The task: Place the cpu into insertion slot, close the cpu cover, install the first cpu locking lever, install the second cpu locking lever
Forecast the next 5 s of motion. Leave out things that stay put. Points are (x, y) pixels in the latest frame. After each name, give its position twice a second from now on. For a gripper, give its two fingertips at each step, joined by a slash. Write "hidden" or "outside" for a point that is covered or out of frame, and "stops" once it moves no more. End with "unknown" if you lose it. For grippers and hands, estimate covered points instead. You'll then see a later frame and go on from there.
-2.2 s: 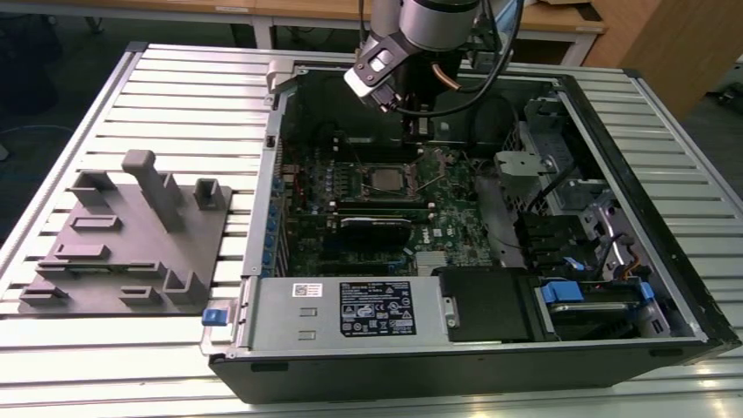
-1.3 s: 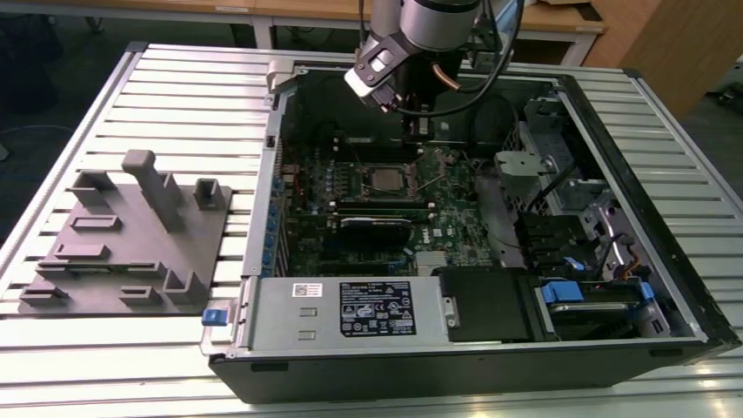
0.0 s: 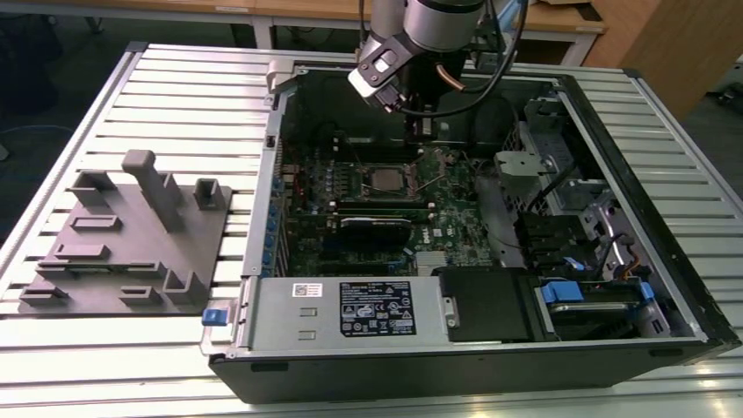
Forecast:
gripper: (410, 151)/(410, 151) (413, 152)/(413, 151) (418, 152)/(418, 151) (422, 152)/(422, 152) (428, 153)/(428, 153) (431, 154)/(431, 154) (434, 155)/(434, 154) (436, 155)/(436, 155) (441, 155)/(441, 155) (448, 156)/(448, 156) (454, 157)/(454, 157)

